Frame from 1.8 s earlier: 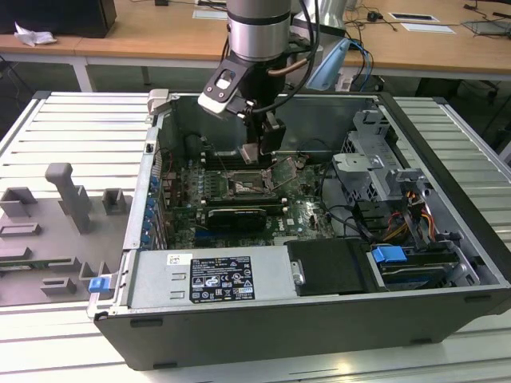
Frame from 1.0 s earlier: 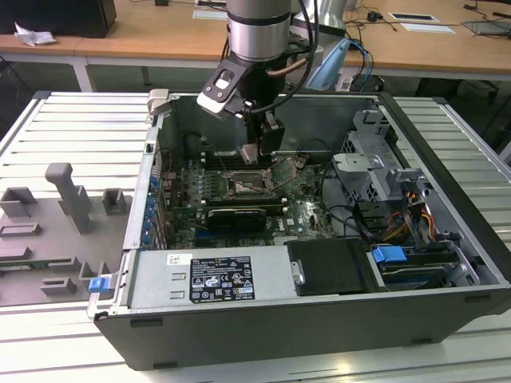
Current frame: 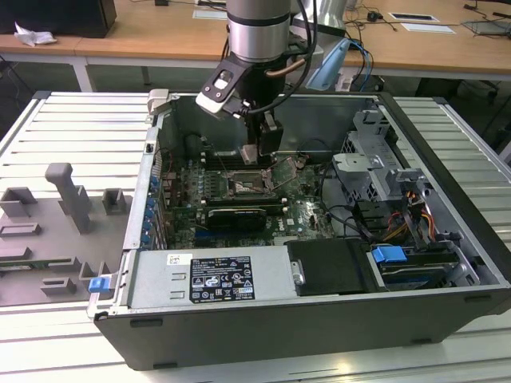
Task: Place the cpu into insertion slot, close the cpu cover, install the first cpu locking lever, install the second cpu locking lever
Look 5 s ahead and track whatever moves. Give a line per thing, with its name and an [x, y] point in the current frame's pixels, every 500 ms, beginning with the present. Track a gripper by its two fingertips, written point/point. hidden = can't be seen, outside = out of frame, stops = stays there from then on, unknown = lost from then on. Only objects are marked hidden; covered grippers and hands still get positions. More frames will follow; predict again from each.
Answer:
gripper: [262, 167]/[254, 150] [262, 168]/[255, 151] [262, 168]/[255, 151] [262, 168]/[255, 151] [261, 172]/[255, 155] [261, 174]/[255, 156] [261, 175]/[255, 158] [261, 176]/[255, 158] stops

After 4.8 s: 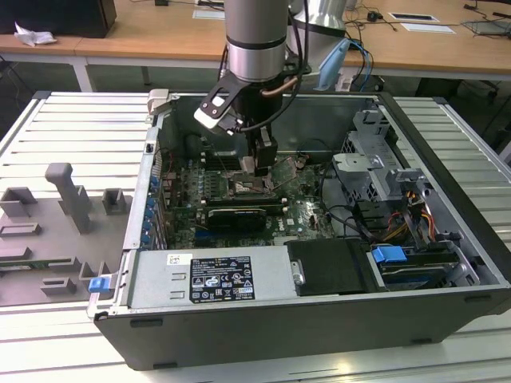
square silver CPU: [253, 164] [253, 165] [253, 166] [252, 168] [252, 169] [252, 170] [251, 173] [250, 175] [249, 178] stops
gripper: [260, 178]/[254, 161] [260, 179]/[254, 162] [259, 180]/[254, 163] [259, 182]/[254, 165] [258, 183]/[254, 166] [257, 186]/[254, 169] [256, 188]/[253, 171] [252, 189]/[250, 172] [251, 191]/[249, 175] stops

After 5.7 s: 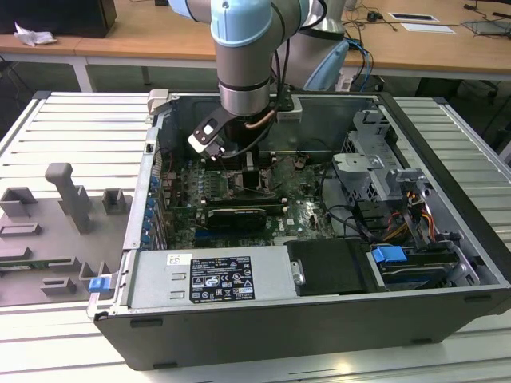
gripper: [250, 196]/[248, 179] [250, 196]/[248, 179] [250, 197]/[248, 178] [251, 193]/[248, 174] [250, 189]/[249, 179] [250, 183]/[250, 183] [250, 183]/[250, 183] stops

